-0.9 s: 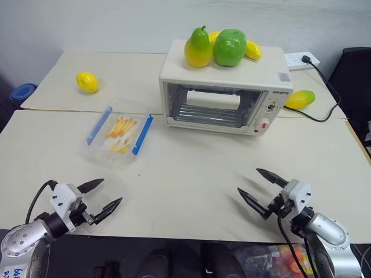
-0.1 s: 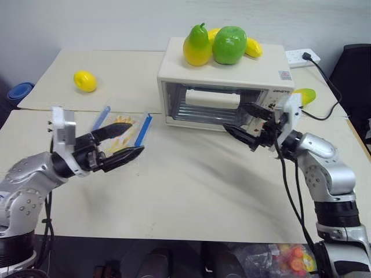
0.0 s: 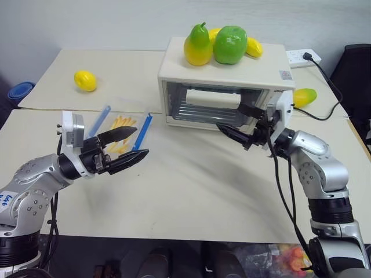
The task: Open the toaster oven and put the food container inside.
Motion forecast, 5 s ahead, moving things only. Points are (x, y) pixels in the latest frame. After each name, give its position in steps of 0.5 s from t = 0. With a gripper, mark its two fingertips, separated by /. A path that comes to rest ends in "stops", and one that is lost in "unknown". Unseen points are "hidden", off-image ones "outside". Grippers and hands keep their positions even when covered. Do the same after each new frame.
glass toaster oven door with white handle: (210, 107) (207, 128) (209, 140) (206, 148) stops
clear food container with blue clips: (121, 132) (121, 132) (121, 132) (121, 132) (121, 132) (121, 132) (122, 130) (118, 128) (172, 128) (199, 139) (194, 140)
left gripper: (137, 129)/(149, 150) (142, 106)/(151, 118) (175, 119)/(177, 123) (184, 144)/(186, 147) (80, 168)/(99, 175) (92, 152)/(93, 154) (115, 139)/(117, 142) (94, 136)/(95, 139) (139, 121)/(139, 123) (170, 120)/(171, 123) (133, 110)/(144, 116)
right gripper: (234, 105)/(216, 123) (223, 138)/(207, 162) (229, 156)/(215, 179) (254, 155)/(237, 178) (239, 136)/(225, 166) (225, 144)/(217, 175) (225, 149)/(216, 179) (223, 149)/(213, 178) (250, 153)/(234, 177) (253, 164)/(234, 186) (241, 166)/(225, 189)

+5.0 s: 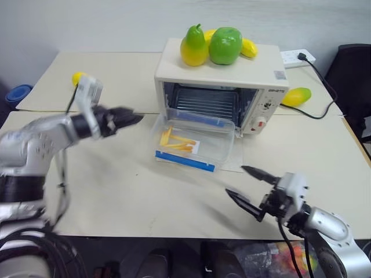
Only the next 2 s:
clear food container with blue clips: (194, 140) (204, 126) (212, 105) stops
left gripper: (133, 110)/(144, 116) (166, 128)/(170, 132) (181, 115)/(182, 117) (141, 141)/(147, 156) (136, 131)/(146, 155)
right gripper: (241, 166)/(225, 189) (222, 151)/(216, 159) (218, 125)/(217, 127) (257, 152)/(257, 154) (234, 153)/(233, 156)

